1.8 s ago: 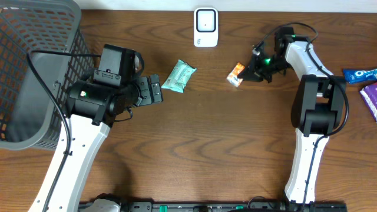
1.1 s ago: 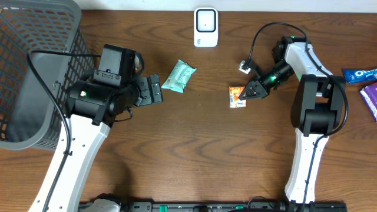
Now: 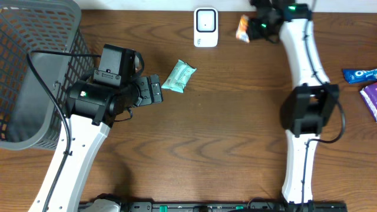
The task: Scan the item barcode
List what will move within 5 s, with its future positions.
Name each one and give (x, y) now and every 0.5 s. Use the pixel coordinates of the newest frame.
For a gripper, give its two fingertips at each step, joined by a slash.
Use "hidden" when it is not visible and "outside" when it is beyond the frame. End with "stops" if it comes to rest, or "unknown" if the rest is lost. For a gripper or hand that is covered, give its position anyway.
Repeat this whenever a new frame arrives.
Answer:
small orange packet: (243, 29) hidden hidden hidden hidden (355, 76) stops
robot's right gripper: (248, 29)/(248, 29) (214, 4)/(214, 4) (222, 13)/(223, 13) (351, 25)/(351, 25) outside (346, 65)/(372, 79) (273, 51)/(293, 60) (197, 64)/(217, 65) (180, 78)/(191, 81) (180, 82)/(180, 82) (211, 82)/(211, 82)

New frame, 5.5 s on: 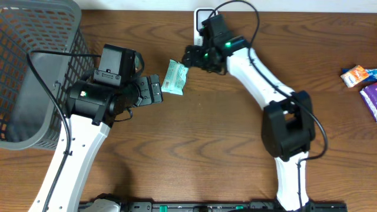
mint green packet: (175, 77) (175, 77) (173, 77) (222, 59) (251, 58) (239, 77) (233, 85) (233, 85) (233, 85) (233, 84) (224, 64)
robot's right gripper: (182, 62)/(202, 65) (167, 72)/(186, 79) (177, 78)/(177, 78) (231, 69)/(231, 69) (256, 63)/(256, 63) (218, 86)/(226, 80) (209, 85)/(218, 81) (220, 84)/(232, 79) (224, 87)/(236, 81) (229, 83)/(245, 76) (233, 84)/(233, 84)

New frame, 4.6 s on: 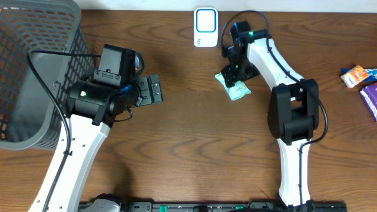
small orange packet: (355, 76) (355, 76) (355, 76) (355, 76) (355, 76) (355, 76) (353, 75) (344, 72) stops
mint green packet: (233, 84) (222, 59) (210, 34) (213, 18) (270, 36) (328, 54) (357, 83) (354, 97) stops
robot's right gripper: (228, 86)/(243, 79) (231, 81)/(232, 81) (218, 27)/(220, 27) (202, 13)/(204, 13) (219, 18)/(221, 18) (330, 46)/(332, 47) (366, 63)/outside (353, 71)/(375, 88) (324, 73)/(343, 87) (302, 88)/(334, 99) (274, 152)/(302, 164)

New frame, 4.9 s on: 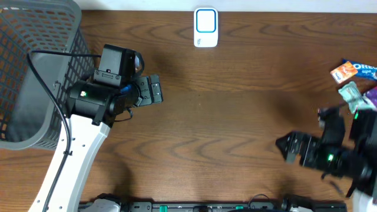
robot's right gripper: (278, 141)/(308, 150) (272, 161)/(298, 178) (267, 150)/(294, 156) (257, 140)/(286, 127) (253, 131)/(282, 115) (259, 124)/(290, 114) (268, 121)/(300, 119) (271, 120)/(303, 120) stops

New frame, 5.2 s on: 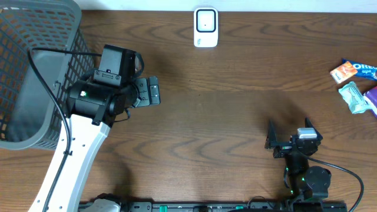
robot's left gripper: (123, 92)/(156, 90) (117, 97)/(150, 96) (124, 108)/(154, 112) (122, 118)/(152, 125) (108, 119)/(139, 122) (99, 120)/(130, 120) (92, 121)/(124, 120) stops

